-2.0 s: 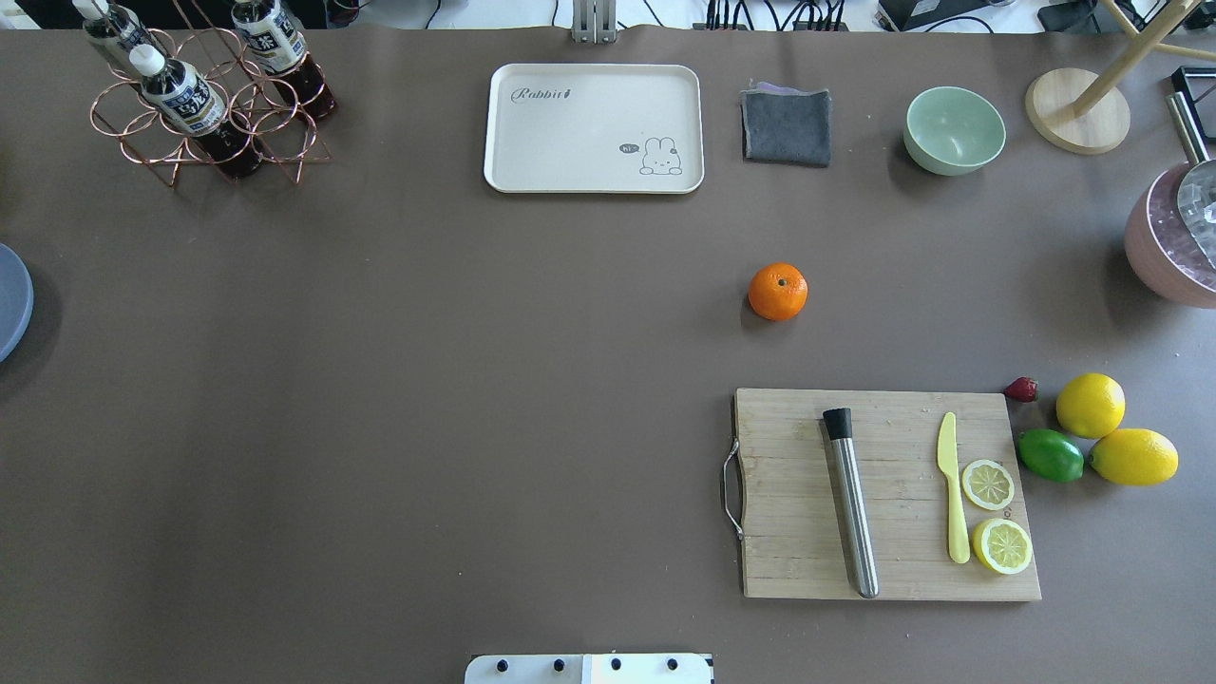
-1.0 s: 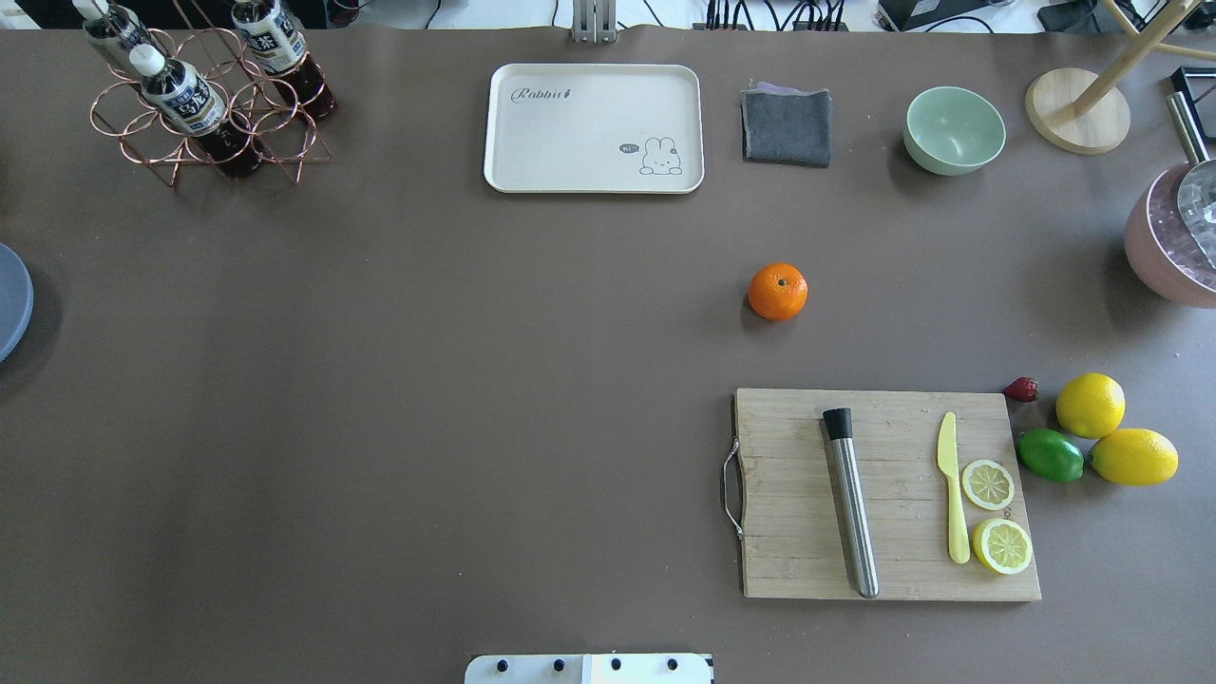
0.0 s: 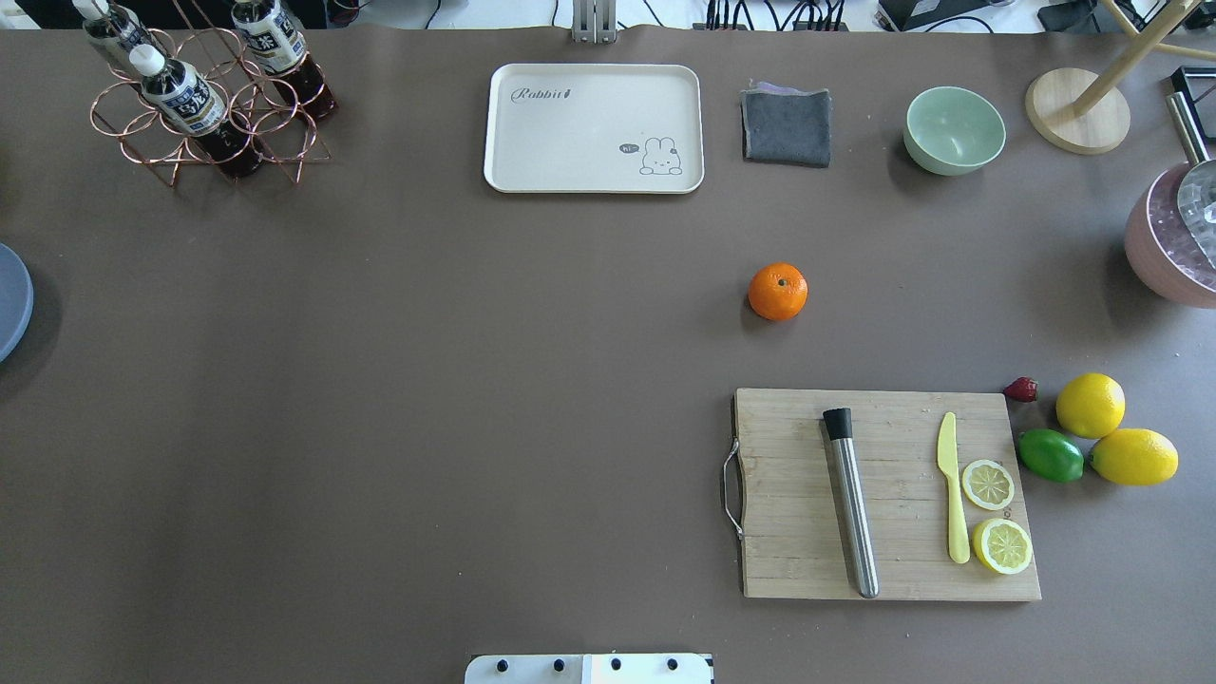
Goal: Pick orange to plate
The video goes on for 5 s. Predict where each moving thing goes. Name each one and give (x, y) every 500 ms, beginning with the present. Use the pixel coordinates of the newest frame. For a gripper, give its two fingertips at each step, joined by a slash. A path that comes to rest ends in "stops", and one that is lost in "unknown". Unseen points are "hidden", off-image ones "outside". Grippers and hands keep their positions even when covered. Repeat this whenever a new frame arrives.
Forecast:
blue plate: (0, 308) (0, 308) (0, 308) (0, 308) (0, 308) (0, 308) (0, 308) (0, 308) (0, 308) (0, 309) (7, 278)

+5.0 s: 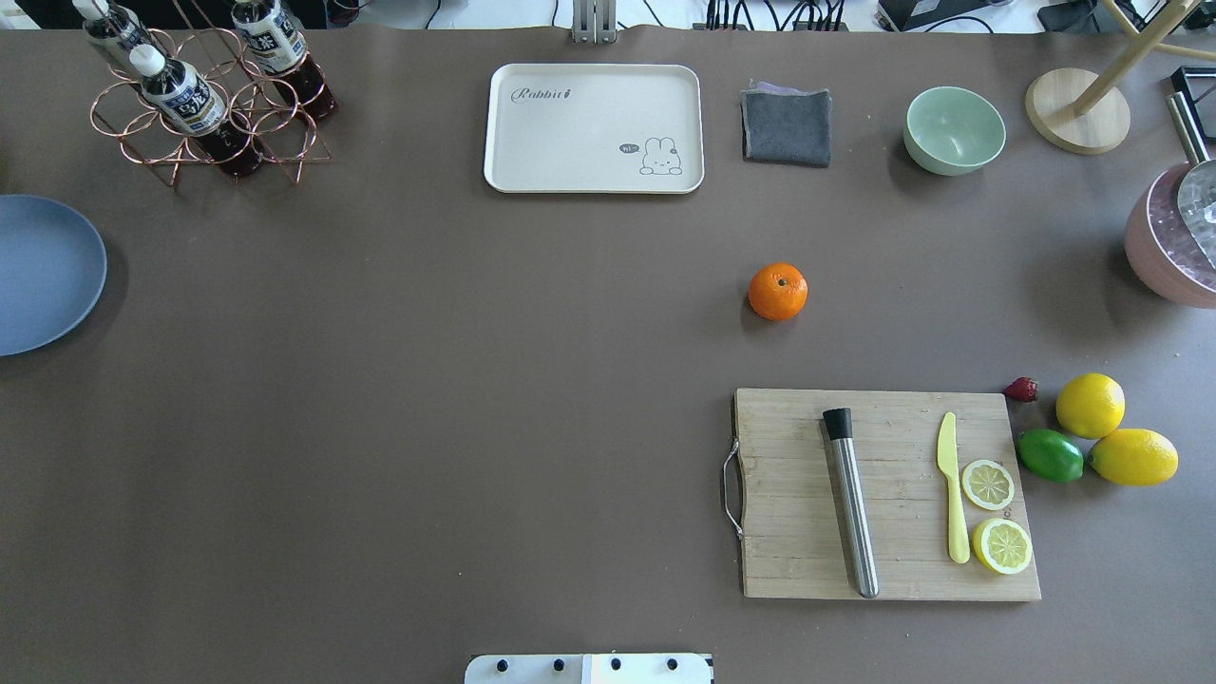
blue plate: (8, 276) (188, 282) (369, 288) (513, 344) (566, 384) (584, 398) (589, 406) stops
orange: (777, 291) (777, 291) (777, 291) (777, 291) (777, 291) (777, 291) (777, 291) (776, 291) (746, 300) (681, 318) (588, 400)
robot's left gripper: outside (40, 248)/(43, 248) (266, 308)/(268, 307) (425, 379)/(427, 378) (482, 417)/(484, 415) (497, 430)/(499, 429) (501, 437)/(503, 436) (491, 442)/(513, 432) (477, 445)/(528, 420) (395, 372)/(449, 346) (273, 323)/(339, 302)
robot's right gripper: outside (1159, 265)/(1212, 242) (1032, 247)/(1091, 229) (871, 263)/(937, 246) (785, 302)/(852, 286) (759, 299)/(823, 283) (748, 294)/(810, 277) (745, 300)/(803, 284) (742, 296)/(790, 283) (665, 309)/(718, 301) (558, 402)/(615, 395)

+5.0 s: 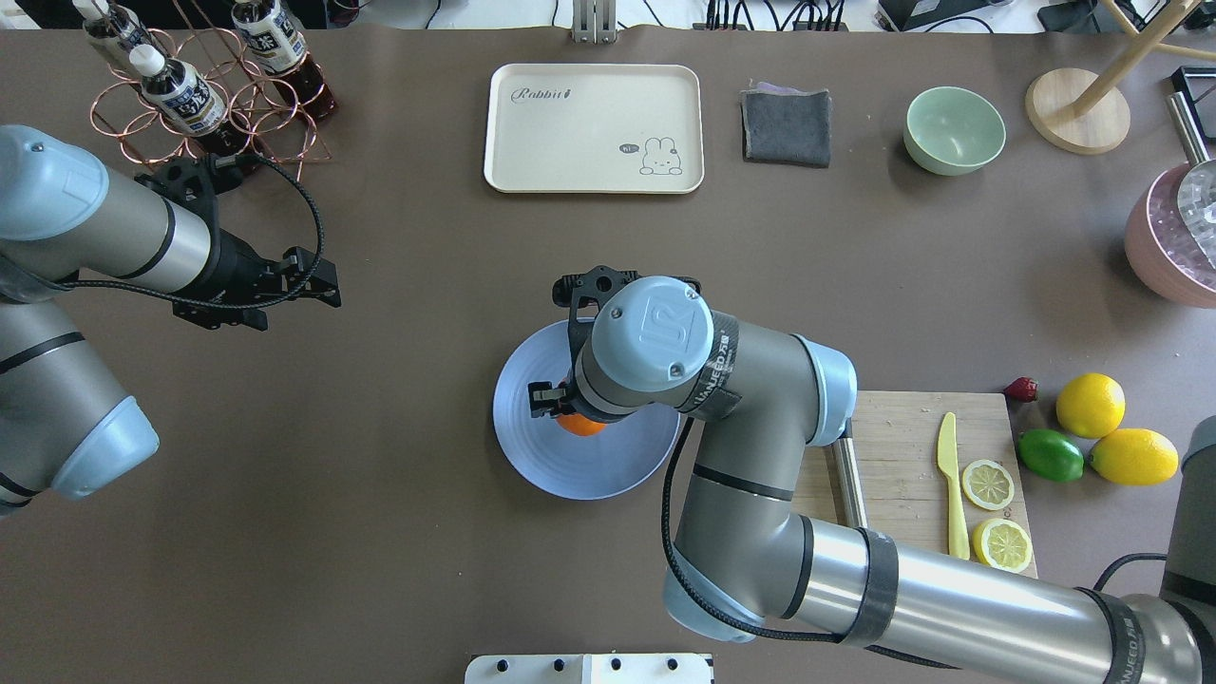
robot's left gripper: (270, 322)/(336, 301) (247, 318)/(315, 298) (246, 319)/(315, 299) (246, 318)/(315, 297) (168, 273)/(242, 261) outside outside outside outside stops
robot's right gripper: (555, 406)/(613, 398) (542, 420)/(598, 412) (550, 415)/(606, 407) (557, 410)/(620, 401) (664, 315)/(741, 305) (966, 227)/(1038, 208) outside outside outside outside outside

